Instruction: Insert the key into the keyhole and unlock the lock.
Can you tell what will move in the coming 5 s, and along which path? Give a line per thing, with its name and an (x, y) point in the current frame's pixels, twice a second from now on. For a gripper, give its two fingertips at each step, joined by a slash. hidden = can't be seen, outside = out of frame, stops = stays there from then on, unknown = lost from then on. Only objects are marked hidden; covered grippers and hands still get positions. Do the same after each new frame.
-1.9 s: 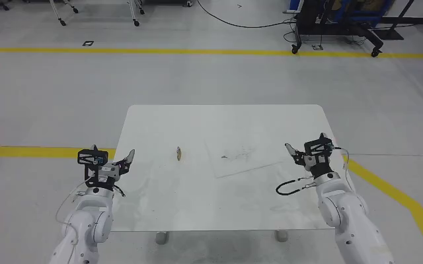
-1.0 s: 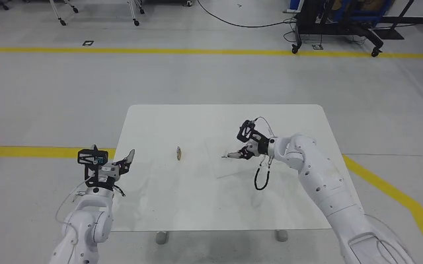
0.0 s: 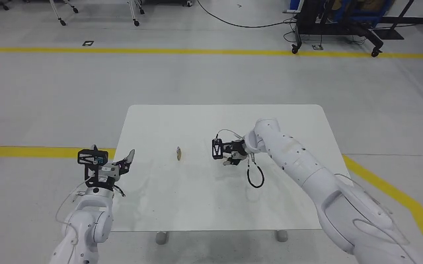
small silver key: (225, 157) hidden hidden hidden hidden hidden (225, 146) (226, 146) (229, 145) (229, 147) (231, 140)
transparent plastic sheet: (242, 150) (241, 152) (241, 149) (241, 147) (241, 147) (242, 147) (243, 147) (244, 147) (245, 147) (250, 156) (252, 158)
robot's left gripper: (96, 146)/(138, 152) (96, 146)/(138, 152) (96, 146)/(138, 152) (96, 146)/(138, 152) (117, 138)/(158, 150) (173, 123)/(200, 149) (191, 125)/(212, 153) (196, 128)/(213, 156) (197, 129)/(215, 156) (199, 128)/(219, 154) (187, 118)/(213, 140)
robot's right gripper: (224, 167)/(223, 152) (220, 160)/(220, 160) (215, 151)/(215, 151) (216, 146)/(216, 146) (218, 142)/(218, 142) (223, 143)/(223, 143) (223, 144)/(223, 144) (226, 142)/(226, 142) (229, 142)/(229, 141) (226, 144)/(226, 144) (233, 135)/(233, 135)

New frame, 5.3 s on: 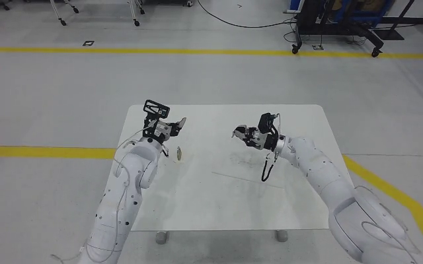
small silver key: (233, 135) (233, 135) (229, 124) (224, 119) (218, 123) (215, 126) (214, 127) (215, 127) (214, 127) (213, 125) (211, 124)
robot's left gripper: (153, 106)/(190, 121) (161, 106)/(197, 120) (161, 106)/(186, 105) (196, 120)/(217, 129) (207, 123)/(217, 125) (211, 124)/(213, 124) (210, 126)/(217, 127) (211, 127)/(218, 128) (216, 130)/(216, 130) (211, 125)/(211, 125) (210, 123)/(210, 123)
robot's right gripper: (233, 131)/(234, 131) (233, 131)/(233, 131) (232, 111)/(232, 111) (225, 117)/(225, 117) (219, 121)/(218, 121) (215, 122)/(215, 122) stops

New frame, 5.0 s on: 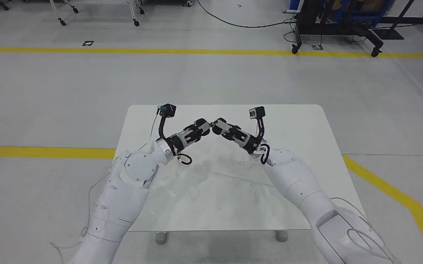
small silver key: (211, 124) (203, 119) (201, 122) (198, 119) (198, 119) (205, 134) (210, 147) (211, 150) (211, 152) (212, 152) (226, 141)
robot's left gripper: (210, 123)/(210, 123) (202, 117)/(202, 117) (199, 117)/(199, 117) (197, 118)/(197, 118) (197, 118)/(197, 118) (203, 127)/(203, 127) (209, 146)/(209, 146) (211, 151)/(211, 151) (212, 150)/(212, 150) (211, 150)/(213, 150) (195, 139)/(203, 135)
robot's right gripper: (217, 121)/(213, 123) (224, 122)/(216, 125) (224, 122)/(216, 125) (224, 122)/(216, 125) (224, 122)/(216, 125) (231, 122)/(224, 128) (223, 137)/(218, 145) (214, 145)/(212, 149) (212, 151)/(211, 154) (212, 154)/(212, 154) (237, 136)/(237, 136)

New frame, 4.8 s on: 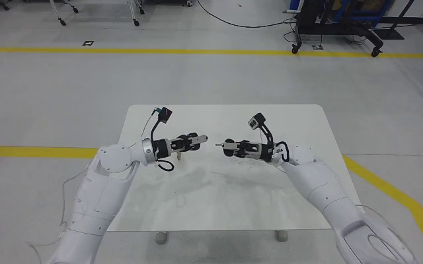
small silver key: (220, 145) (236, 135) stops
brass padlock: (178, 154) (178, 154) (178, 154) (178, 154) (178, 154) (179, 153) (180, 153) (180, 153) (181, 153) (180, 147) (176, 124)
robot's left gripper: (199, 140)/(206, 138) (190, 133)/(199, 130) (156, 146)/(185, 160) (166, 149)/(188, 160) (174, 151)/(186, 156) (178, 152)/(179, 152) (179, 153)/(179, 154) (175, 150)/(183, 154) (182, 151)/(182, 151) (182, 146)/(183, 146) (174, 121)/(174, 121)
robot's right gripper: (222, 146)/(222, 146) (238, 135)/(238, 135) stops

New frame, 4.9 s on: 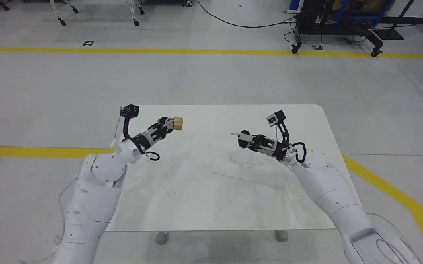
small silver key: (236, 135) (234, 133) (219, 122) (210, 120) (199, 121) (197, 125) (194, 128) (192, 131) (188, 135) (188, 143) (190, 144)
brass padlock: (175, 123) (180, 125) (188, 138) (193, 141) (194, 143) (191, 146) (188, 148) (184, 150) (180, 146) (179, 142) (180, 141)
robot's left gripper: (173, 121)/(174, 121) (177, 123)/(177, 123) (186, 135)/(186, 135) (191, 138)/(191, 138) (193, 140)/(193, 139) (190, 137)/(191, 137) (188, 135)/(189, 135) (188, 145)/(188, 144) (184, 141)/(184, 141) (182, 138)/(182, 137) (183, 136)/(183, 135)
robot's right gripper: (238, 135)/(238, 135) (236, 134)/(236, 134) (221, 123)/(221, 123) (212, 121)/(212, 121) (201, 123)/(201, 123) (195, 130)/(195, 130) (199, 124)/(199, 124) (194, 132)/(194, 132) (190, 136)/(189, 136) (189, 144)/(189, 145) (192, 145)/(192, 145)

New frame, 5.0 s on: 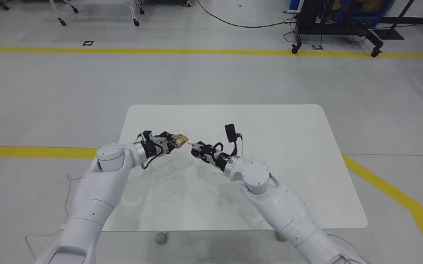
robot's right gripper: (192, 145)/(192, 145) (189, 143)/(189, 143) (189, 142)/(190, 142) (189, 142)/(190, 142) (188, 143)/(188, 143) (188, 144)/(188, 144) (188, 144)/(188, 144) (188, 143)/(188, 143) (189, 142)/(189, 143) (188, 139)/(190, 142) (188, 137)/(192, 143)

